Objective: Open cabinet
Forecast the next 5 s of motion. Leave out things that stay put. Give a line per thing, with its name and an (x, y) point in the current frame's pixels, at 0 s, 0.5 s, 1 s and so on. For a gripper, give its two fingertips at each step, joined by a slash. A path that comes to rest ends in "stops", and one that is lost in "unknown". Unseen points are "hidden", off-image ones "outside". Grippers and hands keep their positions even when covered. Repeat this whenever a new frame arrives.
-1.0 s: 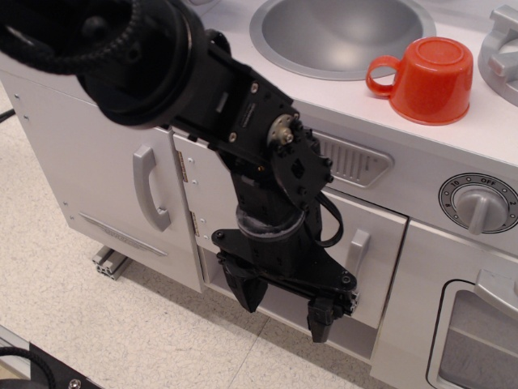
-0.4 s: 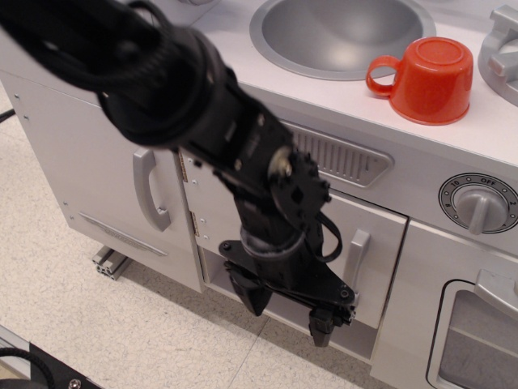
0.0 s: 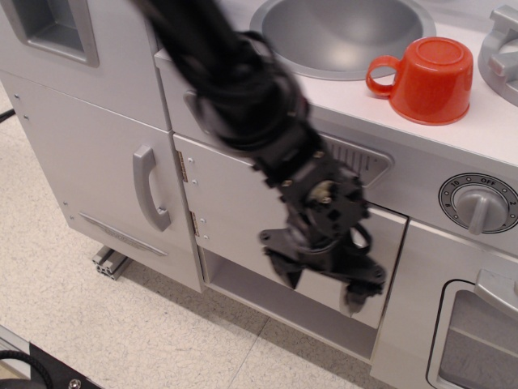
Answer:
white cabinet door with grey handle: (287, 232) (287, 232) (287, 232) (276, 247) (270, 257) (270, 257) (270, 257) (250, 268) (219, 285) (175, 289) (132, 293)
black robot gripper: (293, 289)/(353, 313) (329, 281)/(381, 300) (339, 276)/(362, 284) (298, 301)/(325, 314) (251, 298)/(295, 326) (279, 236)/(345, 264) (342, 235)/(405, 262) (310, 257)/(371, 284) (244, 285)/(302, 310) (198, 275)/(255, 299) (152, 265)/(208, 289)

